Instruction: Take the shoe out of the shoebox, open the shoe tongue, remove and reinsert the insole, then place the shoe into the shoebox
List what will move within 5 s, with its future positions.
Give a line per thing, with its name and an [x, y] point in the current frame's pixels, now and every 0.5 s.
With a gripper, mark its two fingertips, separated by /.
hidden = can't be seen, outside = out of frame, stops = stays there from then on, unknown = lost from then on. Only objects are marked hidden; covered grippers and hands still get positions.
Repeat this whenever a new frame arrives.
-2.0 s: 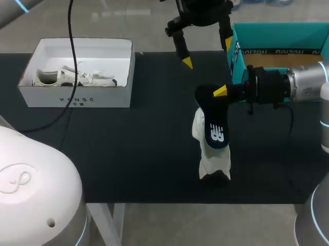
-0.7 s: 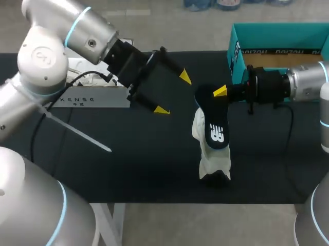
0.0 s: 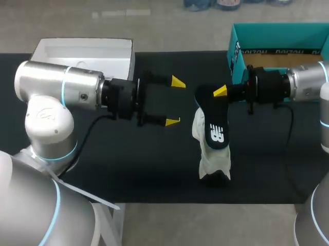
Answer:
black insole with white logo: [213, 116] [213, 116] [213, 116] [213, 116] [213, 118] [212, 119] [207, 123] [201, 125] stops
robot's left gripper: [185, 88]/[180, 118] [182, 108]/[182, 131] [200, 103]/[200, 121] [206, 102]/[204, 116] [210, 108]/[209, 111] [210, 111]/[210, 112] [203, 118]/[203, 119] [197, 118]/[197, 119] stops
robot's right gripper: [214, 96]/[214, 97] [214, 96]/[214, 97] [214, 96]/[214, 97] [214, 96]/[214, 97] [214, 96]/[214, 97] [218, 89]/[219, 96] [271, 82]/[275, 99] [284, 89]/[290, 101] [293, 117]/[305, 117] [290, 119]/[308, 114] [290, 119]/[308, 114]

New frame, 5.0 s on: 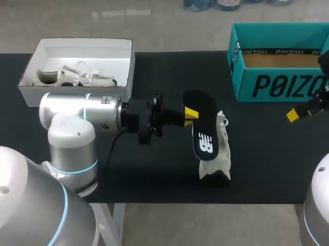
black insole with white logo: [202, 125] [202, 125] [202, 125] [202, 125] [200, 140] [203, 149] [206, 157] [216, 158] [219, 157] [219, 154] [214, 153]
robot's left gripper: [198, 118]/[198, 119] [198, 118]/[198, 119] [198, 118]/[198, 119] [198, 118]/[198, 119] [196, 133]/[196, 134] [197, 156]/[197, 158] [201, 152]/[201, 154] [216, 153]/[216, 154] [209, 154]/[209, 155] [217, 151]/[217, 152] [209, 148]/[208, 149]

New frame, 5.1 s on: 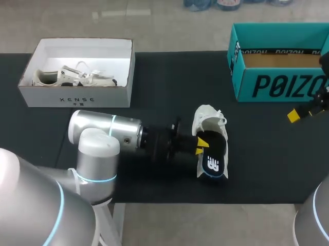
black insole with white logo: [212, 152] [215, 152] [215, 151] [216, 149] [215, 147] [214, 145] [213, 142] [212, 141] stops
robot's left gripper: [208, 148]/[208, 149] [211, 143]/[210, 149] [211, 141]/[209, 151] [213, 148]/[212, 151] [213, 146]/[212, 147] [210, 144]/[209, 145] [215, 142]/[213, 151] [212, 150]/[212, 152] [213, 147]/[212, 149] [213, 149]/[213, 151] [213, 155]/[212, 156]

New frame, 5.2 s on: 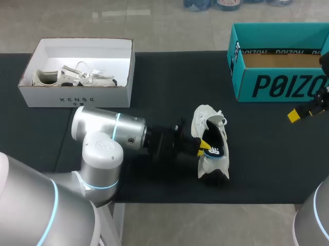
robot's left gripper: [210, 150]/[210, 152] [217, 147]/[216, 150] [211, 145]/[209, 151] [214, 150]/[212, 156] [216, 151]/[215, 152] [211, 148]/[211, 149] [217, 143]/[211, 155] [210, 127]/[199, 150] [197, 130]/[189, 138] [202, 128]/[177, 138] [211, 138]/[184, 144]

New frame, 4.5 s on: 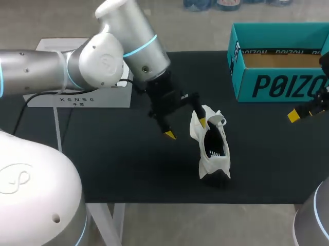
black insole with white logo: [212, 140] [212, 140] [212, 140] [211, 142] [208, 144] stops
robot's left gripper: [202, 128]/[177, 138] [211, 138]/[184, 144] [214, 149]/[209, 149] [210, 156]/[210, 156] [205, 163]/[205, 163] [207, 160]/[207, 160] [209, 160]/[209, 160] [214, 163]/[214, 163] [214, 157]/[214, 157] [218, 159]/[218, 159] [218, 154]/[218, 154]

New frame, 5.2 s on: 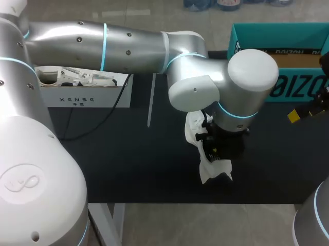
robot's left gripper: [215, 150]/[215, 150] [210, 140]/[210, 140] [212, 142]/[209, 143] [218, 141]/[197, 148] [222, 137]/[198, 145] [219, 126]/[196, 135] [207, 131]/[202, 133] [210, 142]/[210, 142] [202, 146]/[195, 151] [209, 142]/[192, 157] [200, 148]/[196, 171]

